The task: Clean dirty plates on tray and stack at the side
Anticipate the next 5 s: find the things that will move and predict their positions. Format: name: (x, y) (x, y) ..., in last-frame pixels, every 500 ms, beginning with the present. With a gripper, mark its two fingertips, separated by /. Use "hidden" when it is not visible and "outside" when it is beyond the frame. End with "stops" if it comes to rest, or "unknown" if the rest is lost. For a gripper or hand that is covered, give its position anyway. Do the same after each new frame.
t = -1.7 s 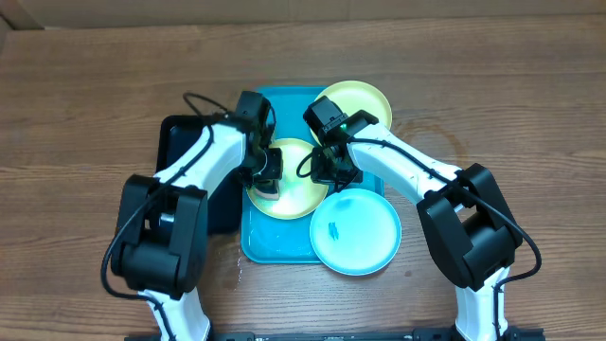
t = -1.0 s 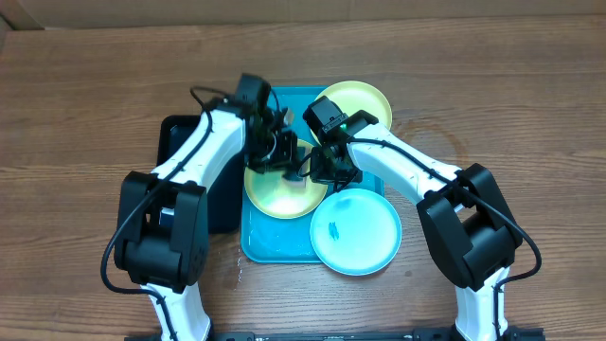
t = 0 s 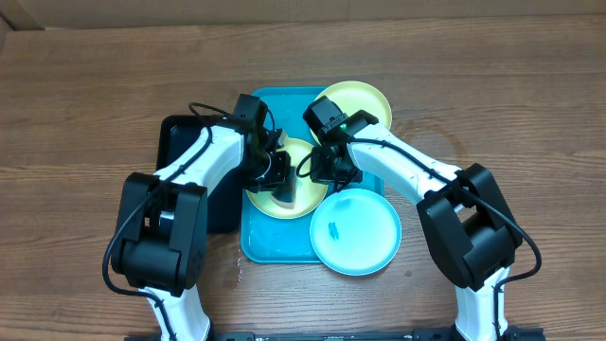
yellow plate: (287, 178) (286, 178) (284, 177) (284, 176) (285, 177) (287, 177) (287, 177) (286, 177) (273, 171) (244, 153) (214, 135)
green sponge: (284, 187) (245, 170) (215, 168) (201, 176) (196, 180) stops
robot's left gripper: (291, 187)/(291, 187) (269, 151)/(270, 151) (208, 158)/(208, 158) (205, 178)/(205, 178) (184, 182)/(208, 174) (180, 161)/(209, 150) (148, 148)/(197, 130) (151, 153)/(200, 136) stops
robot's right gripper: (328, 180)/(329, 180) (328, 180)/(329, 180) (326, 177)/(327, 178) (327, 178)/(327, 178) (318, 178)/(335, 179) (317, 178)/(334, 179) (317, 175)/(329, 176) (322, 179)/(329, 180) (329, 175)/(329, 175) (326, 148)/(326, 148) (270, 135)/(271, 135)

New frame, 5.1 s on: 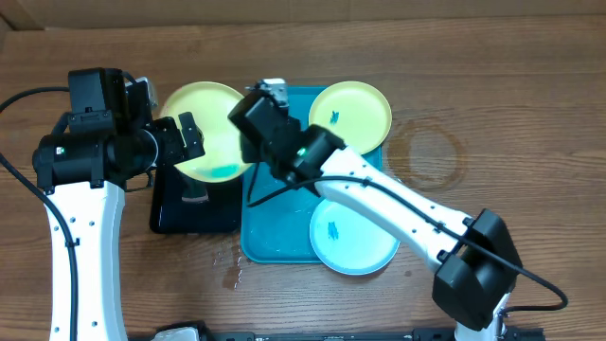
yellow plate: (208, 132) (184, 85) (159, 38) (141, 19) (143, 32) (154, 56) (173, 87) (238, 98) (331, 99) (424, 100) (458, 128)
robot's right gripper: (260, 130)/(260, 130) (236, 78)/(236, 77) (221, 17)/(222, 17) (203, 15)/(203, 15) (205, 37)/(205, 37) (219, 55)/(219, 54) (230, 76)/(231, 76) (251, 96)/(251, 96) (347, 92)/(347, 92) (465, 122)/(465, 122) (502, 152)/(502, 152)

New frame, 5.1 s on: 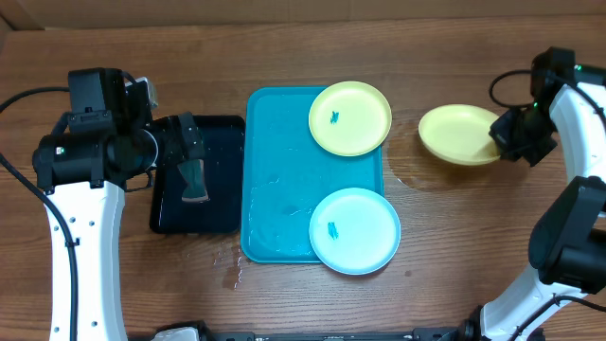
yellow plate: (462, 134) (441, 152) (430, 155) stops
light blue plate: (355, 231) (355, 231) (355, 231) (355, 231) (355, 231) (355, 231) (356, 230) (355, 230) (347, 212) (322, 201) (309, 196)
robot's right gripper: (500, 158)/(500, 158) (471, 181)/(471, 181) (461, 185)/(461, 185) (453, 179)/(463, 186) (449, 178)/(471, 190) (414, 211)/(437, 218) (400, 228)/(412, 230) (395, 228)/(402, 230) (392, 222)/(392, 222) (367, 203)/(367, 203) (350, 193)/(359, 194)

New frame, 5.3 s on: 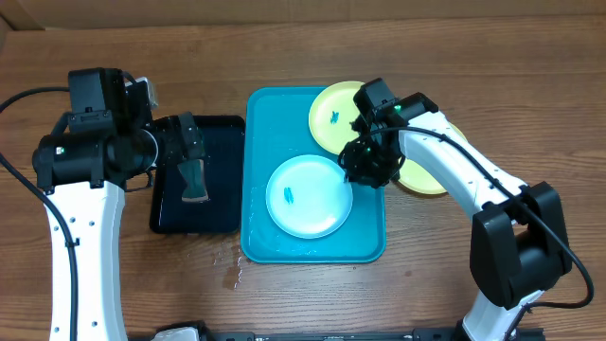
robot's left gripper: (152, 153)/(201, 136) (152, 153)/(201, 136) (152, 153)/(201, 136) (152, 153)/(201, 136) (152, 153)/(201, 136) (152, 153)/(201, 136) (151, 150)/(200, 132) (161, 154)/(189, 143) (181, 188)/(194, 182) (182, 178)/(191, 175) (184, 180)/(194, 177)
robot's right gripper: (347, 182)/(359, 183) (336, 198)/(350, 198) (344, 198)/(358, 199) (348, 199)/(358, 199) (354, 203)/(354, 203) (350, 202)/(350, 202) stops

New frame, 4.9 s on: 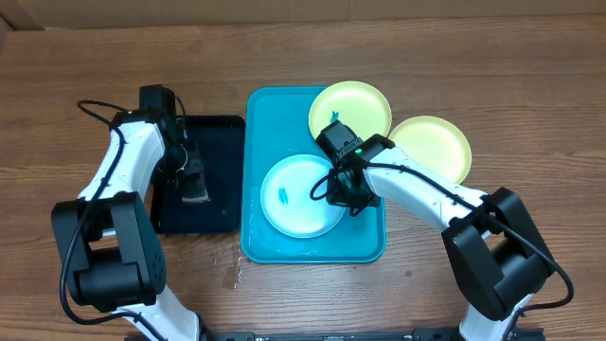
green sponge: (194, 181) (194, 181) (194, 181) (188, 159) (190, 160) (202, 163) (215, 165) (217, 166) (217, 166) (217, 167) (213, 157)
robot's left gripper: (184, 180)/(194, 177) (188, 184)/(198, 181) (194, 182)/(197, 181) (185, 152)/(186, 152) (189, 159)/(190, 159) (205, 158)/(206, 158) (208, 159)/(217, 158) (216, 164)/(225, 164) (215, 168)/(225, 168) (210, 169)/(220, 168) (212, 165)/(213, 165)

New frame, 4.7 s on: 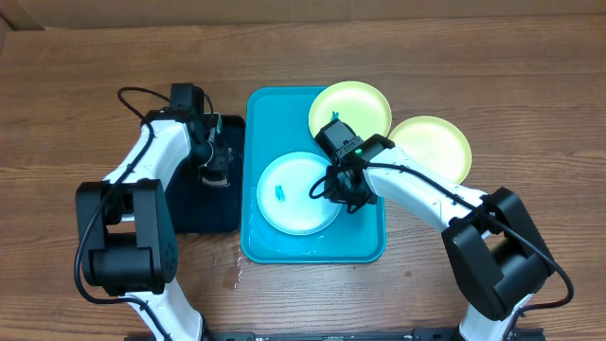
green sponge: (217, 167) (210, 151) (203, 136) (203, 123) (226, 121) (259, 131) (267, 152) (265, 160) (266, 169) stops
robot's left gripper: (215, 169)/(215, 169) (203, 139)/(203, 139) (191, 127)/(191, 127) (194, 127)/(195, 127) (196, 117)/(196, 117) (258, 135)/(259, 135) (261, 157)/(261, 157) (261, 162)/(261, 162) (264, 172)/(264, 172) (265, 172)/(265, 172) (267, 176)/(267, 176)
robot's right gripper: (341, 196)/(349, 197) (346, 199)/(346, 199) (340, 195)/(344, 195) (338, 194)/(344, 195) (343, 198)/(343, 198) (343, 198)/(343, 198) (339, 195)/(342, 196) (335, 197)/(339, 199) (335, 196)/(342, 197) (334, 195)/(336, 195) (335, 195)/(335, 195)

